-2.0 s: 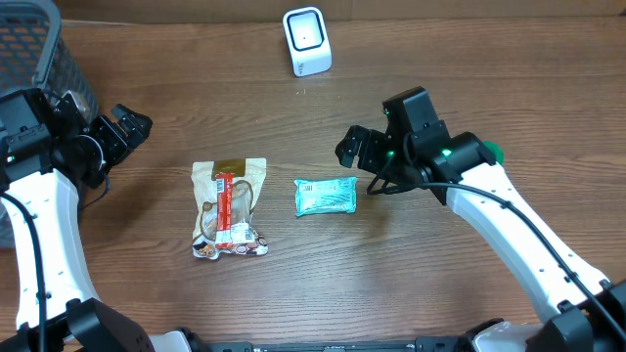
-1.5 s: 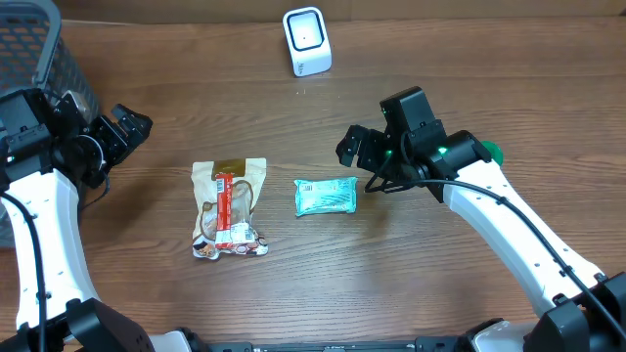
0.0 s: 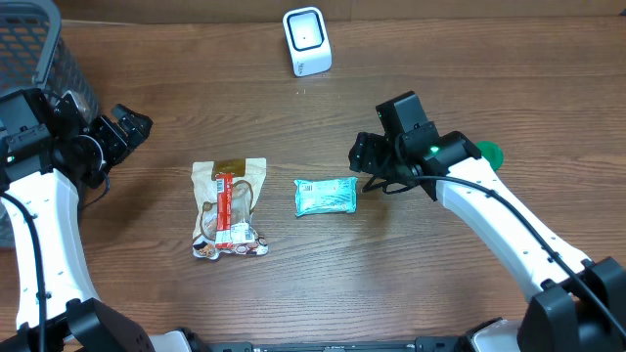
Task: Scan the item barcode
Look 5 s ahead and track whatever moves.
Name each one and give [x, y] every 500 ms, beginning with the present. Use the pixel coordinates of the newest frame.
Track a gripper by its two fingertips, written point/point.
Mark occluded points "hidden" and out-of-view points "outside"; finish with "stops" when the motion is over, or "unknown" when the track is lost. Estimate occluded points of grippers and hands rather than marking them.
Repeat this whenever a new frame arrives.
teal snack packet: [326, 196] [326, 196] [326, 196] [325, 198] [323, 190] [320, 181] [320, 182] [319, 181] [315, 145] [309, 31] [318, 2]
robot's right gripper: [357, 160]/[390, 167] [344, 195]/[378, 201] [345, 201]/[370, 205] [344, 197]/[363, 200] [348, 196]/[348, 196] [345, 181]/[345, 181] [346, 182]/[346, 182] [346, 183]/[346, 183] [340, 154]/[340, 154] [343, 15]/[343, 15] outside

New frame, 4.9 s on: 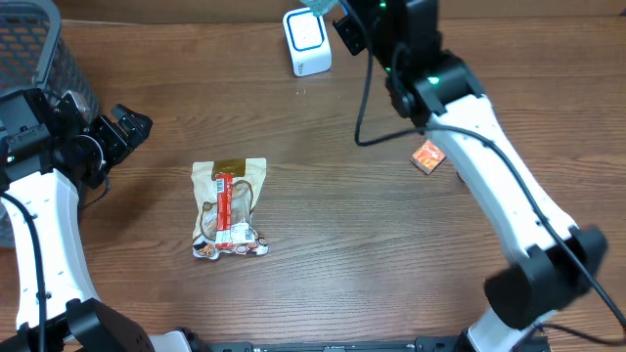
teal snack packet: [318, 1] [316, 7] [317, 12] [314, 20] [308, 29] [305, 30] [304, 27] hidden [382, 192] [381, 194] [409, 183]
robot's right gripper: outside [313, 8]/[314, 8] [331, 11]/[332, 11] [327, 25]/[327, 25] [323, 39]/[323, 39] [314, 43]/[314, 43] [329, 17]/[329, 17] [387, 146]/[394, 138] [384, 169]/[415, 162] [339, 188]/[364, 191] [384, 193]/[413, 199]

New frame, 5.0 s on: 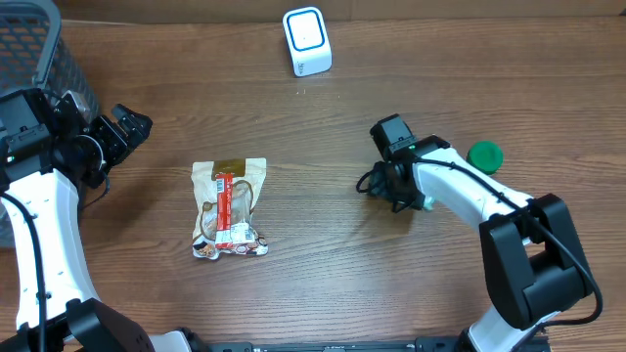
red stick packet: [224, 210] [224, 210] [224, 210] [224, 210] [224, 210] [226, 216] [230, 208] [281, 196] [301, 193] [304, 193] [306, 188]
robot's right gripper: [384, 193]/[413, 199] [378, 191]/[407, 199] [314, 193]/[340, 197] [233, 189]/[248, 185] [223, 216]/[240, 210] [229, 224]/[240, 220] [237, 216]/[237, 216] [286, 200]/[286, 200] [311, 201]/[311, 201] [311, 201]/[311, 201] [313, 191]/[313, 191]

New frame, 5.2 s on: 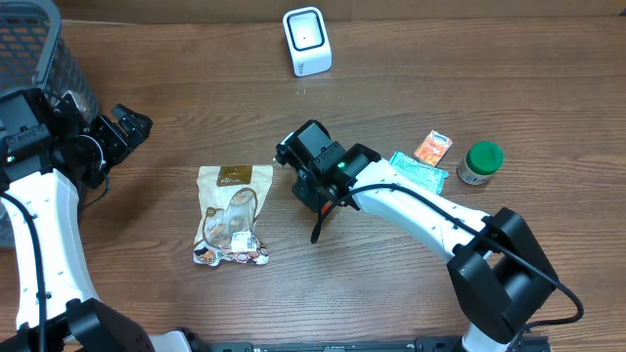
red stick packet: [306, 186] hidden hidden [370, 16] [347, 17] [325, 19] [325, 23] [330, 28] [335, 33] [331, 44] [313, 55]
robot's right gripper: [316, 185]/[316, 185] [338, 155]/[338, 155] [347, 91]/[347, 91] [378, 25]/[378, 25] [350, 4]/[350, 4] [338, 30]/[338, 30] [343, 37]/[343, 37] [351, 50]/[351, 50] [348, 39]/[348, 39] [339, 54]/[339, 54] [323, 59]/[323, 59]

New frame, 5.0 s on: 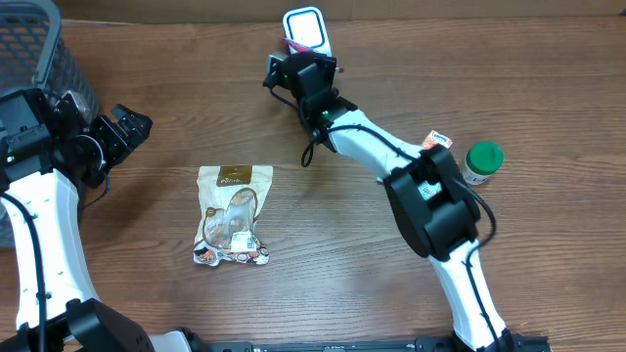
red stick packet: [313, 55] hidden [426, 173] [437, 194] [447, 205] stops
beige and brown snack pouch: [233, 215] [233, 215] [233, 215] [233, 215] [233, 215] [233, 215] [242, 211] [279, 198] [285, 217] [284, 219] [281, 221]
robot's right gripper: [323, 59]/[323, 59] [389, 108]/[389, 108] [429, 179]/[432, 178] [396, 176]/[420, 170] [293, 200]/[332, 185] [228, 217]/[266, 190] [240, 200]/[243, 199] [309, 193]/[313, 192] [279, 222]/[289, 222] [299, 206]/[327, 200] [298, 221]/[324, 208]

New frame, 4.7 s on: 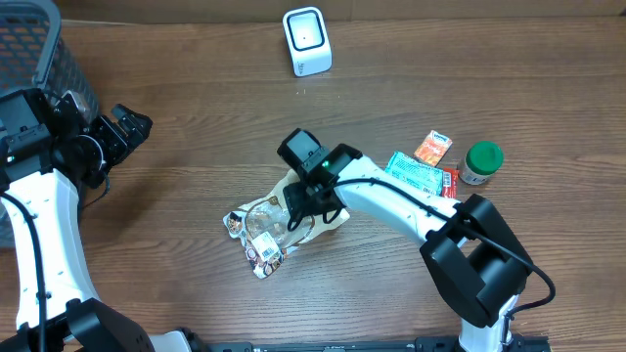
beige and brown snack pouch: [284, 219] [280, 223] [280, 219] [280, 202] [272, 195] [269, 173] [268, 143] [280, 51] [296, 0] hidden hidden
robot's right gripper: [300, 213]/[328, 203] [302, 221]/[315, 214] [305, 216]/[314, 212] [307, 199]/[315, 197] [300, 187]/[307, 187] [300, 186]/[306, 186] [301, 138]/[308, 138] [321, 28]/[331, 25] outside outside [338, 2]/outside

